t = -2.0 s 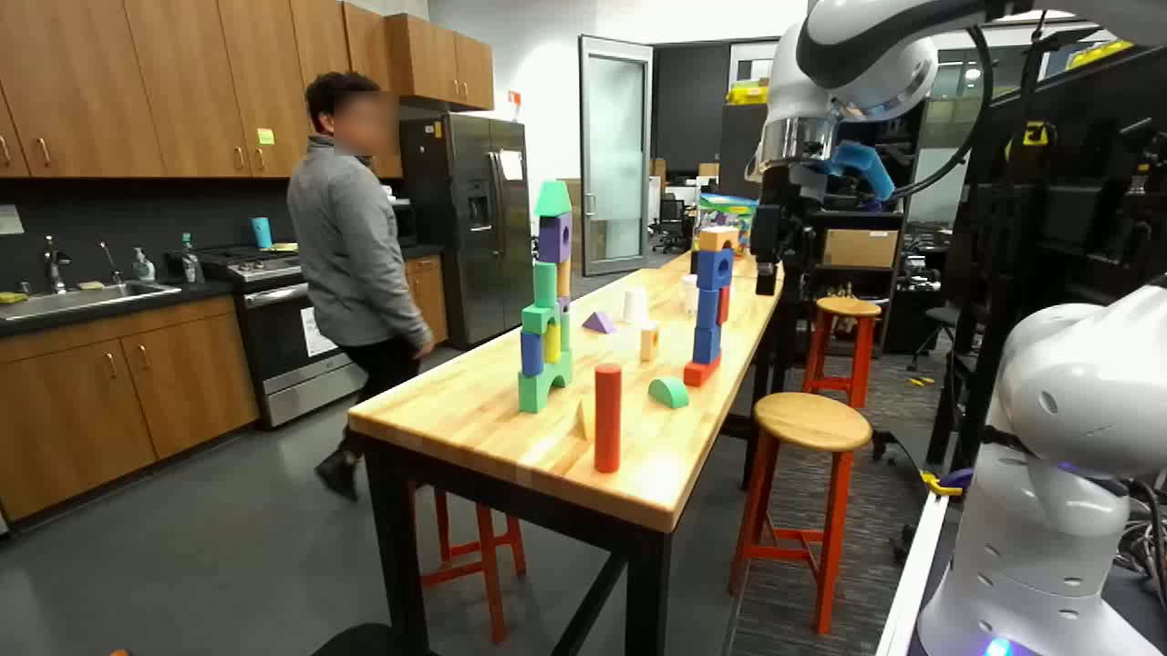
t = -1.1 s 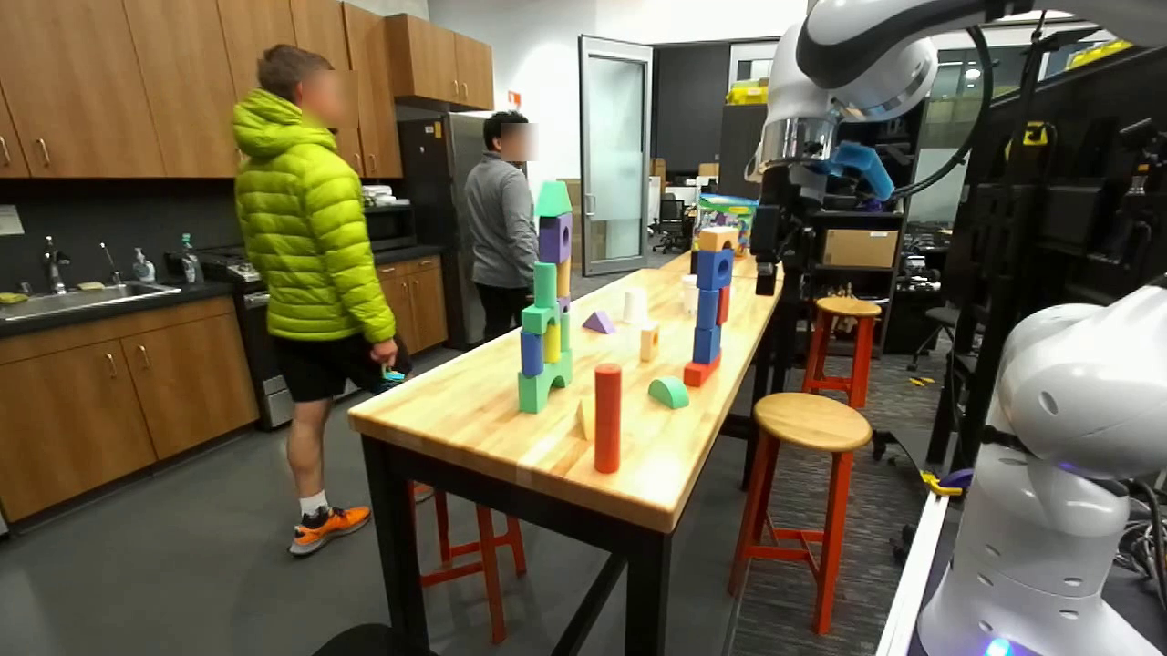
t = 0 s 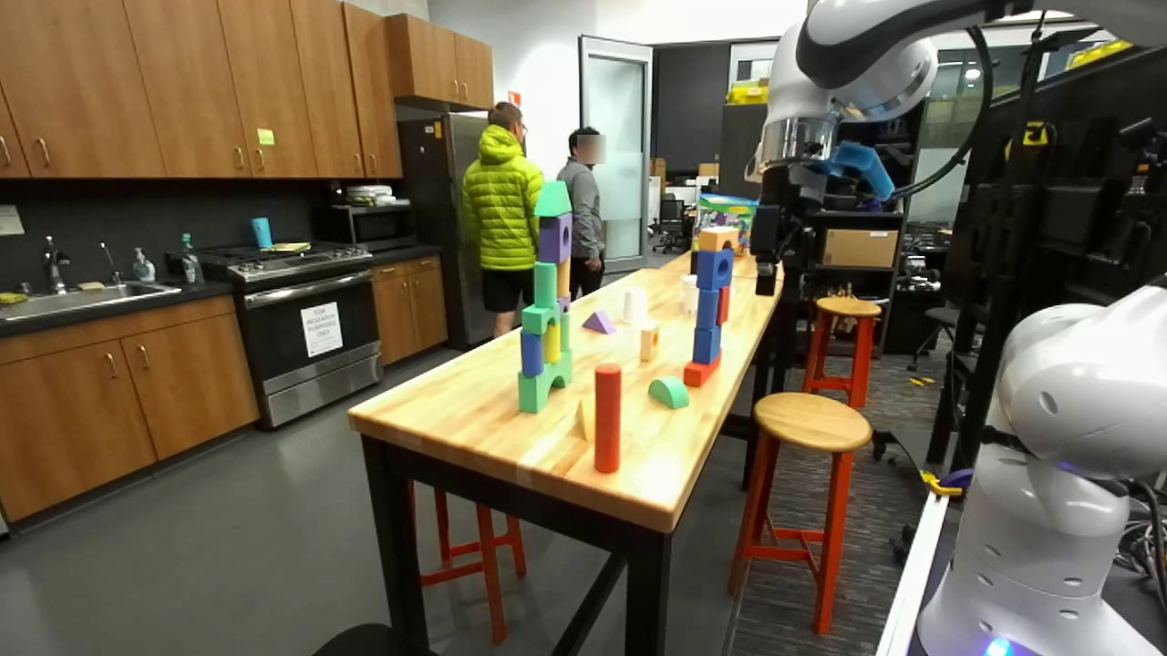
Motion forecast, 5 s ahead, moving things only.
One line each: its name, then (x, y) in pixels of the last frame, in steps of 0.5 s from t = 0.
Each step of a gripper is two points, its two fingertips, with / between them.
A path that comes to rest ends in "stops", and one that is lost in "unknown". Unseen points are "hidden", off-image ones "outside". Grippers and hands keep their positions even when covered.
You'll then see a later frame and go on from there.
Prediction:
gripper: (786, 305)/(763, 300) (786, 305)/(763, 300) (786, 305)/(763, 300) (786, 305)/(763, 300) (786, 305)/(763, 300) (782, 304)/(759, 299) (774, 304)/(750, 299) (773, 306)/(749, 301) (718, 319)/(686, 307) (713, 302)/(671, 297) (718, 292)/(673, 289)

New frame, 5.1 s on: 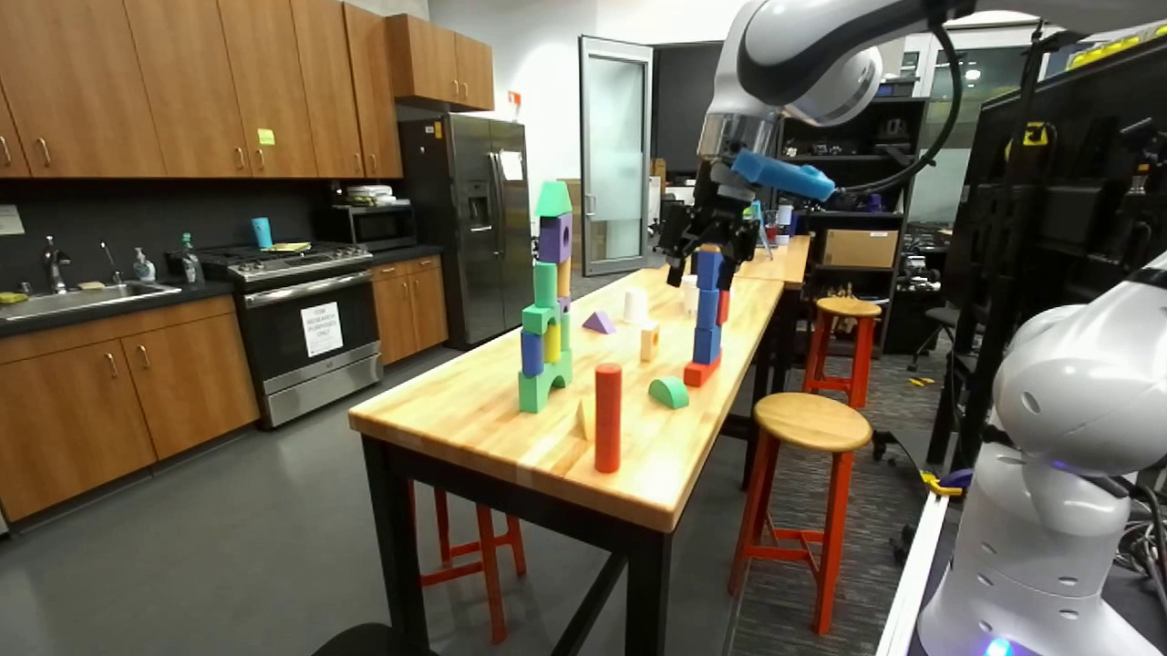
gripper: (718, 293)/(673, 289) (718, 293)/(673, 290) (718, 293)/(673, 290) (718, 293)/(673, 290) (710, 299)/(664, 296) (699, 303)/(649, 299) (683, 311)/(628, 306) (681, 321)/(625, 319) (682, 324)/(626, 322) (678, 330)/(622, 330) (666, 335)/(611, 339)

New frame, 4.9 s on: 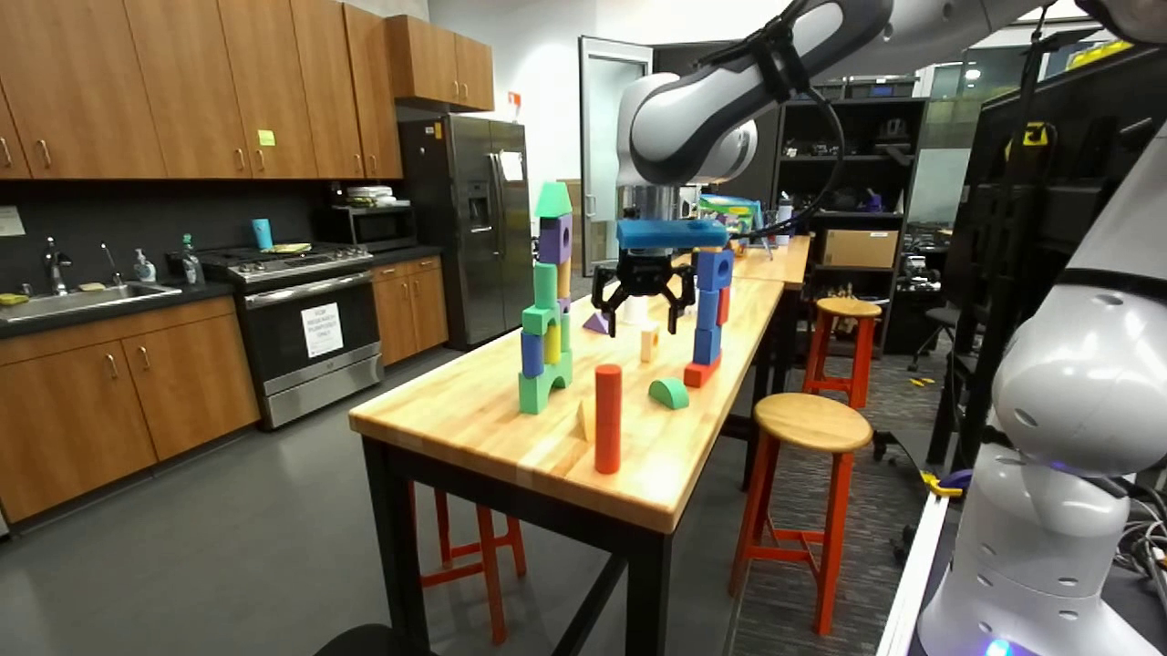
gripper: (668, 335)/(613, 337) (658, 336)/(604, 341) (650, 344)/(597, 350) (639, 353)/(588, 361) (631, 355)/(580, 364) (631, 358)/(578, 367) (631, 359)/(579, 368) (631, 359)/(579, 368) (626, 361)/(573, 370) (611, 372)/(557, 381) (619, 399)/(563, 407)

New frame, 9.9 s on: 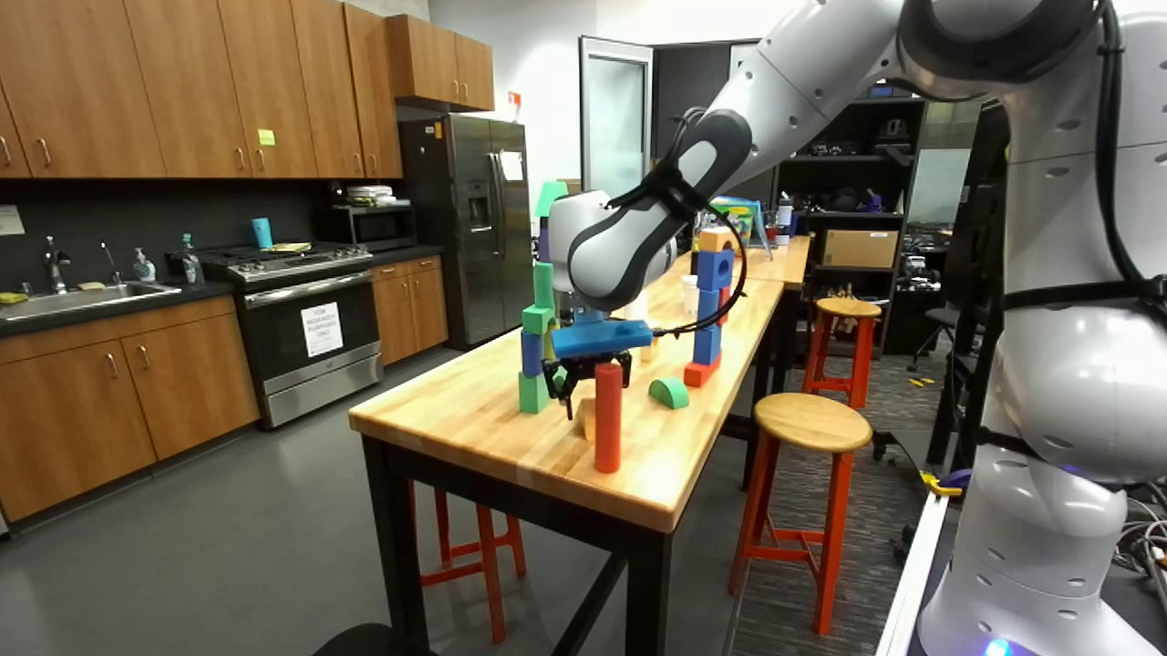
orange triangular block: (594, 419) (594, 419) (596, 419) (618, 383) (631, 358) (664, 303) (672, 293) (673, 293) (673, 293) (669, 285) (666, 263)
gripper: (608, 412)/(570, 418) (600, 414)/(579, 418) (603, 413)/(581, 416) (628, 381)/(605, 386) (642, 351)/(618, 358) (668, 312)/(644, 317) (686, 287)/(662, 293) (685, 290)/(661, 295) (685, 290)/(661, 295) (684, 288)/(660, 293) (675, 262)/(650, 262)

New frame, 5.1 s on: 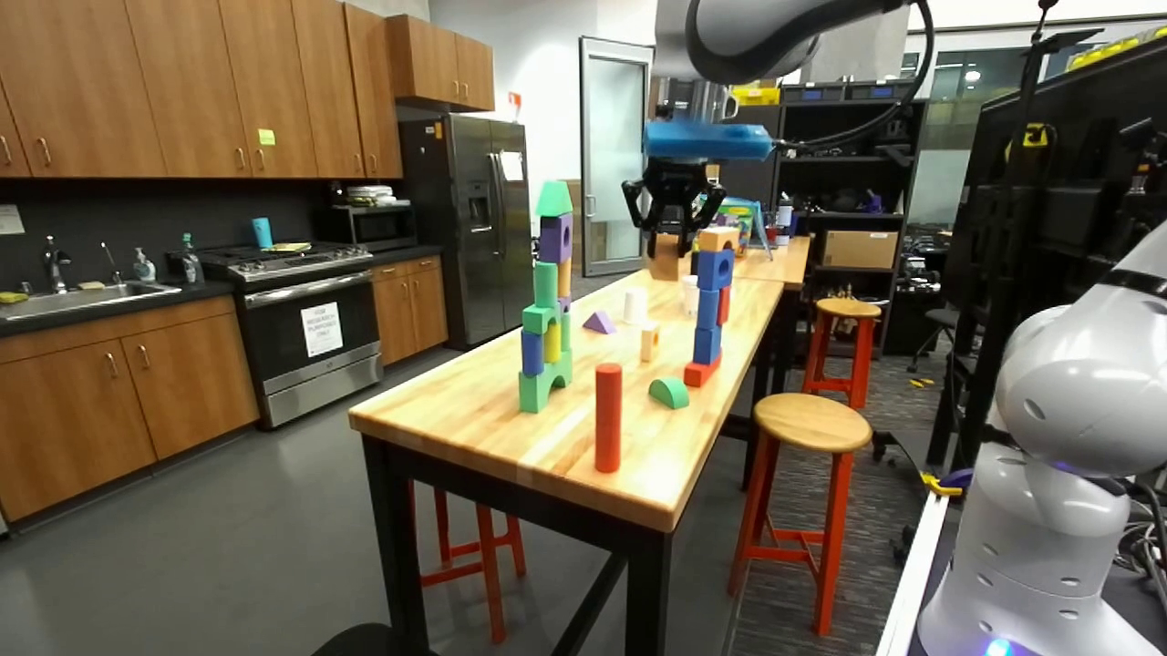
orange triangular block: (666, 259) (680, 252) (677, 253) (672, 252) (668, 250) (686, 214) (700, 205) (702, 204) (702, 204) (712, 201) (735, 193)
gripper: (676, 259)/(651, 259) (692, 251)/(667, 249) (689, 255)/(663, 252) (680, 261)/(656, 256) (680, 258)/(656, 252) (692, 216)/(671, 210) (709, 206)/(688, 203) (709, 206)/(688, 203) (709, 206)/(688, 203) (709, 206)/(688, 203) (740, 195)/(719, 192)

